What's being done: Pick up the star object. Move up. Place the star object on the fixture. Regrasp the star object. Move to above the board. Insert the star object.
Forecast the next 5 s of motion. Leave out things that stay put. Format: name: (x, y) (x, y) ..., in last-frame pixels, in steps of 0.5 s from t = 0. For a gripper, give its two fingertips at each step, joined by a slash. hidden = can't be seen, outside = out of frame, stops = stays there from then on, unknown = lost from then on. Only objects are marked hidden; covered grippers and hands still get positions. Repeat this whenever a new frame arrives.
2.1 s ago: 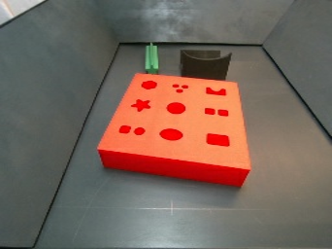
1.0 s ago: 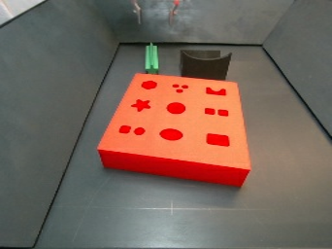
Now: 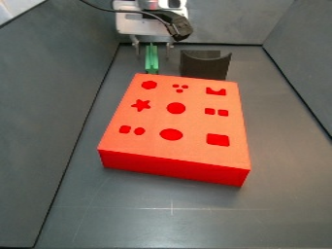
green star-shaped peg: (151, 59) (151, 59) (151, 59) (151, 59) (145, 59) (142, 59) (142, 57) (142, 46) (141, 29) (140, 16) hidden
gripper: (167, 56)/(142, 55) (162, 63)/(136, 63) (161, 62)/(135, 61) (160, 63)/(134, 62) (151, 63)/(139, 63) (150, 63)/(138, 63) (151, 63)/(139, 63) (151, 50)/(138, 50) (151, 37)/(138, 37) (150, 16)/(136, 16) outside

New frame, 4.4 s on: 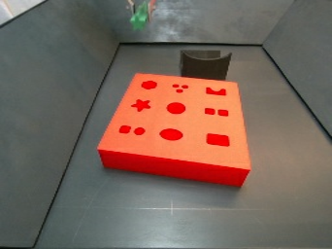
green star-shaped peg: (140, 16) hidden hidden hidden hidden (198, 1) (207, 1) (209, 7) (208, 30) (208, 45) (207, 51)
gripper: (150, 20)/(137, 20) outside/(135, 0) outside outside outside (204, 5)/(188, 6) (217, 6)/(201, 7) (219, 11)/(203, 11) (216, 37)/(201, 37) (215, 57)/(201, 57) (223, 57)/(193, 57)

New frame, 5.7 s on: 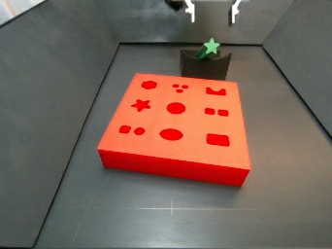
gripper: (231, 25)/(197, 25) (242, 5)/(203, 3) outside outside outside outside outside outside outside (229, 28)/(195, 28) (226, 51)/(193, 51)

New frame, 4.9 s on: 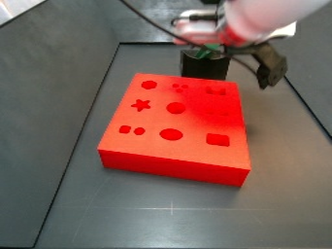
green star-shaped peg: (206, 53) hidden (211, 30) (214, 8) (210, 1) hidden hidden hidden (165, 2) (164, 4) (163, 11)
gripper: (226, 47)/(194, 47) (216, 58)/(201, 59) (222, 38)/(207, 38) (228, 8)/(212, 8) outside outside outside outside outside outside outside

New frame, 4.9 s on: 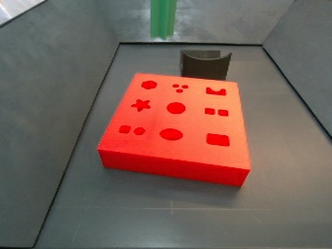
green star-shaped peg: (163, 8) (163, 22) (159, 36) (153, 50) (145, 54) (140, 63) (135, 64) (135, 65) (135, 66) stops
gripper: outside outside (168, 20)/(145, 16) (161, 42)/(140, 38) (152, 49)/(132, 43) (148, 59)/(128, 54) (142, 60)/(123, 54) (141, 61)/(123, 55) (141, 62)/(123, 55) (139, 64)/(122, 56) (138, 65)/(122, 57)

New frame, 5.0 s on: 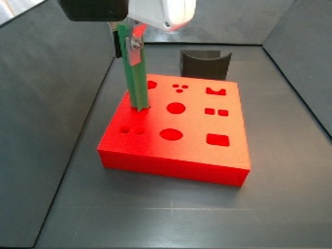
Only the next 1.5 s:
green star-shaped peg: (134, 69) (133, 72) (137, 77) (140, 92)
gripper: (138, 65)/(122, 57) (138, 68)/(122, 60) (143, 74)/(128, 67) (143, 89)/(130, 81)

